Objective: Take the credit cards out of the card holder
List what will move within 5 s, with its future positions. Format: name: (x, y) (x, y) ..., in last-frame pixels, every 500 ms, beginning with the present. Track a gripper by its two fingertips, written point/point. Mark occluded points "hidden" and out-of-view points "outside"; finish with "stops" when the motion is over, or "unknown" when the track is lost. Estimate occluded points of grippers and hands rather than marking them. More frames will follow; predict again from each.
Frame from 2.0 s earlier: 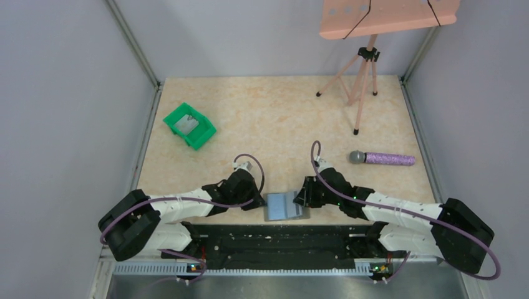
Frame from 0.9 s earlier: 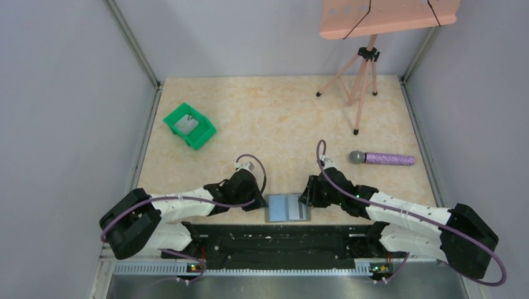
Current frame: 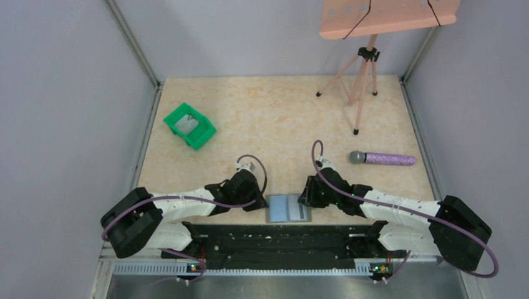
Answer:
silver credit card: (298, 207) (297, 207) (295, 208) (292, 208) (288, 209) (279, 210) (279, 210) (279, 210) (281, 210) (282, 210) (287, 208)
robot's right gripper: (298, 201)/(304, 201) (296, 201)/(301, 201) (295, 202)/(299, 202) (288, 198)/(292, 199) (285, 201)/(289, 202) (279, 202)/(283, 202) (285, 204)/(290, 204) stops

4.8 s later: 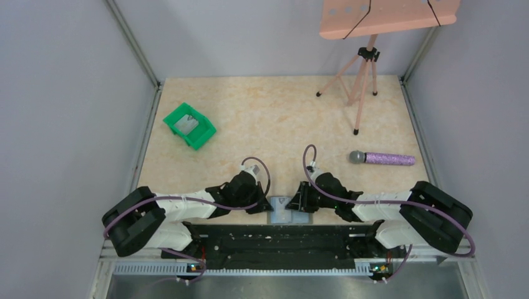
silver credit card: (283, 210) (291, 206) (297, 204) (297, 195) (297, 178) (298, 170) (293, 167) (287, 164) (268, 160) (268, 174) (271, 174)
robot's left gripper: (272, 209)/(272, 209) (272, 209)/(272, 209) (273, 208)/(273, 208) (269, 200)/(275, 199) (276, 186)/(284, 184) (286, 182)/(290, 180) (291, 179)/(291, 179) (277, 172)/(277, 172) (252, 158)/(252, 158) (257, 179)/(257, 179) (258, 181)/(258, 181)
robot's right gripper: (286, 207)/(288, 207) (290, 206)/(290, 206) (301, 203)/(301, 203) (301, 194)/(301, 194) (304, 175)/(304, 175) (308, 171)/(308, 171) (308, 175)/(308, 175) (304, 182)/(307, 182) (294, 185)/(304, 181) (282, 175)/(288, 169) (278, 177)/(278, 176)

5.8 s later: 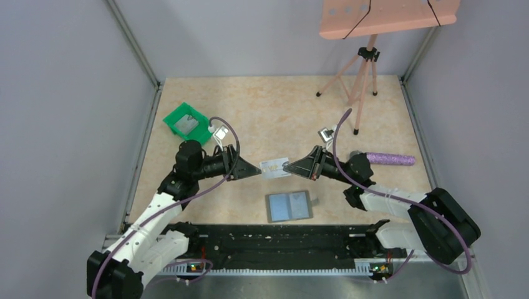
silver credit card: (274, 168) (275, 168) (269, 163) (252, 152) (204, 132) (187, 123) (185, 121) (185, 121) (187, 125) (187, 125) hidden
robot's left gripper: (257, 171)/(261, 171) (262, 170)/(264, 170) (265, 169)/(265, 169) (246, 155)/(246, 155) (198, 135)/(198, 135) (179, 123)/(179, 123) (178, 119)/(178, 119) (176, 120)/(177, 118) (172, 118)/(175, 114) (181, 121)/(184, 116) (230, 132)/(235, 129)
robot's right gripper: (284, 167)/(284, 167) (285, 167)/(285, 167) (284, 168)/(284, 168) (290, 170)/(293, 167) (296, 173)/(305, 169) (295, 176)/(304, 172) (292, 174)/(302, 169) (291, 172)/(301, 167) (291, 173)/(302, 168) (293, 177)/(304, 175) (300, 194)/(310, 194)

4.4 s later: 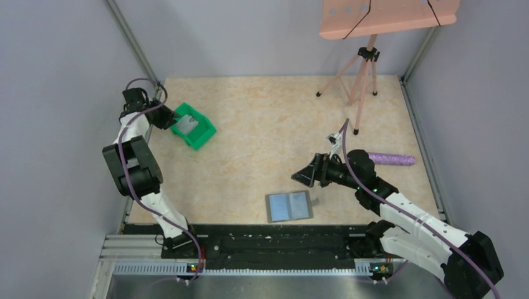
robot's left gripper: (177, 120)/(180, 115) (222, 128)/(227, 124) (270, 180)/(274, 179) (274, 205)/(276, 204) (277, 205)/(279, 205) (277, 205)/(279, 205) (274, 203)/(277, 203) (271, 204)/(275, 204) (269, 205)/(273, 204) (270, 197)/(273, 197) (274, 204)/(274, 204)
robot's right gripper: (293, 176)/(304, 173) (299, 191)/(309, 191) (302, 199)/(310, 199) (301, 202)/(308, 203) (300, 204)/(305, 205) (295, 204)/(298, 205) (290, 206)/(292, 206) (298, 201)/(302, 202) (295, 190)/(300, 190) (288, 202)/(292, 201) (291, 211)/(293, 210)

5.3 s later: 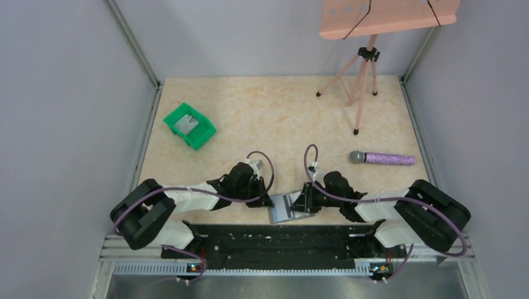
silver credit card with black stripe: (283, 207) (291, 202) (299, 199) (302, 200) (302, 194) (301, 181) (296, 190) (291, 189) (285, 179) (279, 174) (279, 175)
robot's left gripper: (273, 206)/(274, 206) (274, 204)/(274, 204) (276, 203)/(276, 203) (276, 202)/(277, 202) (276, 202)/(277, 202) (278, 192)/(284, 192) (279, 182)/(287, 185) (286, 189)/(286, 189) (276, 176)/(276, 176) (268, 172)/(268, 172) (269, 174)/(269, 174)
robot's right gripper: (289, 208)/(291, 208) (292, 205)/(292, 205) (298, 203)/(298, 203) (300, 204)/(300, 204) (308, 193)/(308, 193) (307, 181)/(307, 181) (299, 193)/(299, 193) (298, 194)/(299, 193) (307, 166)/(310, 160) (302, 176)/(305, 166) (290, 187)/(293, 174)

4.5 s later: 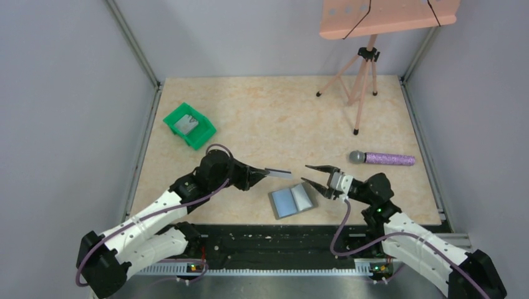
silver credit card with black stripe: (279, 173) (279, 175) (278, 176) (276, 180) (275, 180) (278, 177) (284, 167) (289, 157) (290, 157) (287, 161) (284, 166)
robot's left gripper: (268, 172)/(268, 172) (269, 174)/(269, 174) (267, 177)/(267, 177) (267, 178)/(267, 178) (266, 180)/(266, 180) (263, 181)/(265, 176) (262, 171)/(270, 161) (271, 169)/(278, 168) (277, 168)/(282, 168) (282, 169)/(282, 169) (278, 180)/(278, 180)
robot's right gripper: (301, 177)/(305, 167) (290, 187)/(292, 175) (289, 182)/(291, 173) (283, 185)/(285, 174) (274, 186)/(276, 178) (274, 181)/(274, 181) (285, 167)/(285, 167) (292, 156)/(292, 156) (293, 157)/(293, 157) (289, 162)/(290, 162) (298, 167)/(304, 164)

